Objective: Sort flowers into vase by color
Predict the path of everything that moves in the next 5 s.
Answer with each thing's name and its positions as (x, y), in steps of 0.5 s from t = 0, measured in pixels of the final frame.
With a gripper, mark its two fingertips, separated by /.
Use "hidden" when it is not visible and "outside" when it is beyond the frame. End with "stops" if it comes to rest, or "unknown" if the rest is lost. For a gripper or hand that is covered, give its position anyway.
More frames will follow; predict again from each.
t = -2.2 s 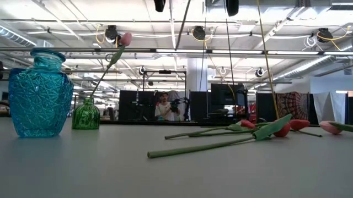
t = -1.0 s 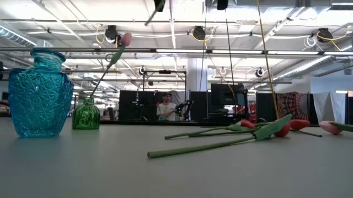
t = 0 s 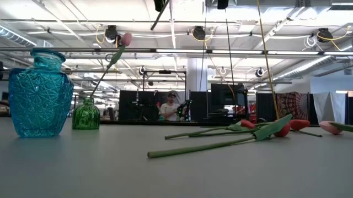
pink tulip: (164, 7) (143, 6) (110, 5) (70, 5) (63, 10) (79, 23) (89, 32) (94, 37) (99, 42) (104, 47) (105, 48)
robot's left gripper: outside outside outside outside outside (93, 17)/(93, 16) (96, 25)/(97, 25) (102, 31)/(103, 30) (106, 35)/(107, 34) (112, 40)/(112, 39) (112, 41)/(113, 41)

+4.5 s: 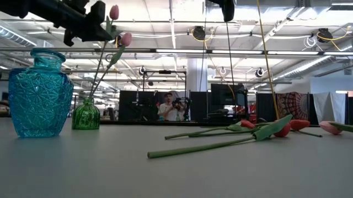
pink tulip: (104, 47) (105, 48) (105, 50) (104, 56) (108, 63) stops
robot's left gripper: (112, 40)/(112, 39) (112, 41)/(113, 41) (112, 44)/(112, 44) (111, 49)/(112, 48) (111, 52)/(116, 49) (104, 52)/(110, 49) (100, 30)/(104, 26) (99, 21)/(104, 16) stops
robot's right gripper: outside outside outside outside outside outside (207, 4)/(211, 17) (275, 42)/(286, 50) (315, 64)/(331, 66) outside outside

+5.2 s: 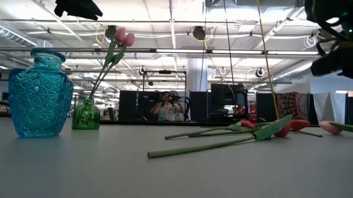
pink tulip: (343, 128) (343, 128) (343, 128) (343, 128) (342, 129) (334, 120) (302, 88) (254, 41) (220, 2) (176, 2) hidden
robot's left gripper: (99, 21)/(103, 17) (99, 21)/(103, 17) (99, 21)/(103, 17) (99, 21)/(103, 17) (99, 21)/(103, 17) (100, 19)/(104, 15) (102, 16)/(106, 11) (107, 5)/outside outside outside outside
robot's right gripper: outside outside outside outside outside outside (311, 92)/(311, 92) (257, 47)/(257, 47) (218, 4)/(218, 4) outside outside

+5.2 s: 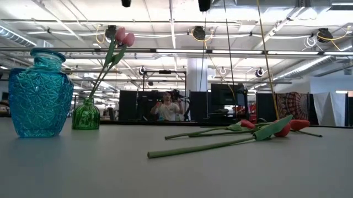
pink tulip: hidden hidden hidden hidden hidden (135, 3) (120, 4) (97, 8) (90, 20) (97, 34) (97, 38)
robot's left gripper: outside outside outside outside outside outside outside outside (95, 20)/(95, 20) (100, 36)/(100, 36) (100, 37)/(100, 37)
robot's right gripper: outside outside outside outside outside outside outside outside outside outside outside/(172, 0)

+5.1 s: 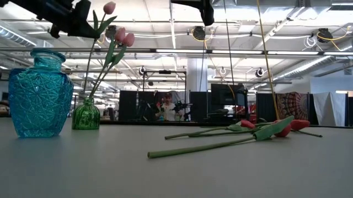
pink tulip: (97, 38) (100, 43) (102, 47) (102, 47) (101, 48) (100, 50) (103, 49) (108, 57) (110, 65) stops
robot's left gripper: (100, 38)/(100, 38) (101, 45)/(101, 44) (104, 45)/(104, 45) (105, 45)/(105, 45) (103, 45)/(103, 45) (101, 51)/(101, 51) (105, 50)/(106, 49) (103, 55)/(108, 51) (102, 35)/(106, 29) outside outside
robot's right gripper: outside/(172, 1) outside/(172, 1) outside/(173, 3) outside/(173, 3) outside/(173, 3) outside/(173, 3) outside/(173, 3) outside/(173, 4) (177, 9)/(182, 23) (206, 36)/(217, 49) (241, 49)/(259, 57)

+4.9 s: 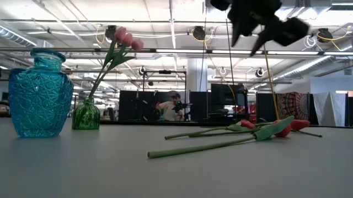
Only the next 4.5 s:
red tulip: (243, 140) (243, 140) (242, 140) (240, 140) (240, 140) (241, 140) (240, 143) (228, 113) (209, 61) (190, 9)
robot's right gripper: (235, 47)/(251, 55) (251, 73)/(272, 77) (255, 114)/(280, 115) (254, 133)/(279, 134) (249, 132)/(271, 133) (258, 132)/(273, 132) (261, 132)/(261, 132) (252, 109)/(252, 109) (224, 51)/(224, 51) outside

